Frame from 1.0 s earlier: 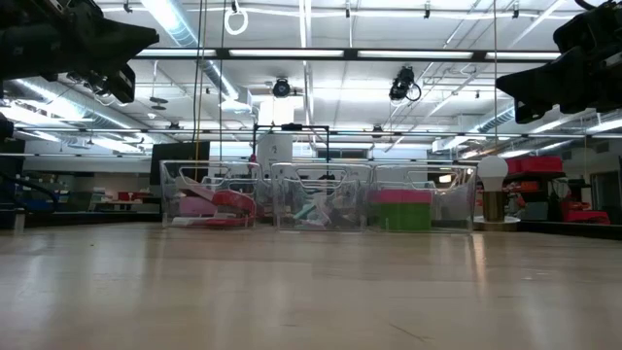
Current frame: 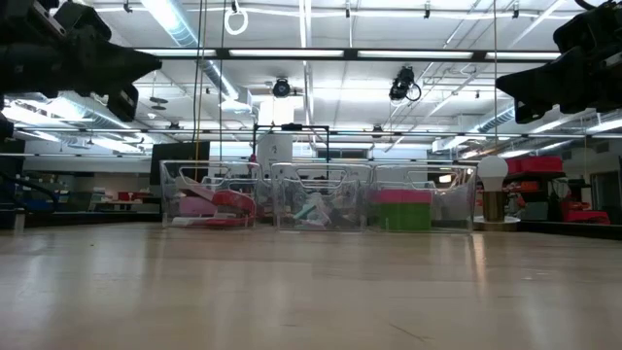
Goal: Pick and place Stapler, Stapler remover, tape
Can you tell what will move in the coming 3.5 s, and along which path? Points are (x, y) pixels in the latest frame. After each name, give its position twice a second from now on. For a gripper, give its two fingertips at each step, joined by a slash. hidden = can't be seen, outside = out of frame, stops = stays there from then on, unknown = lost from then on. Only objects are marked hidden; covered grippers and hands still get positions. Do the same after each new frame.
robot's left gripper: (157, 61)/(157, 61) (151, 75)/(151, 75) (151, 78)/(149, 77) (151, 73)/(149, 70) stops

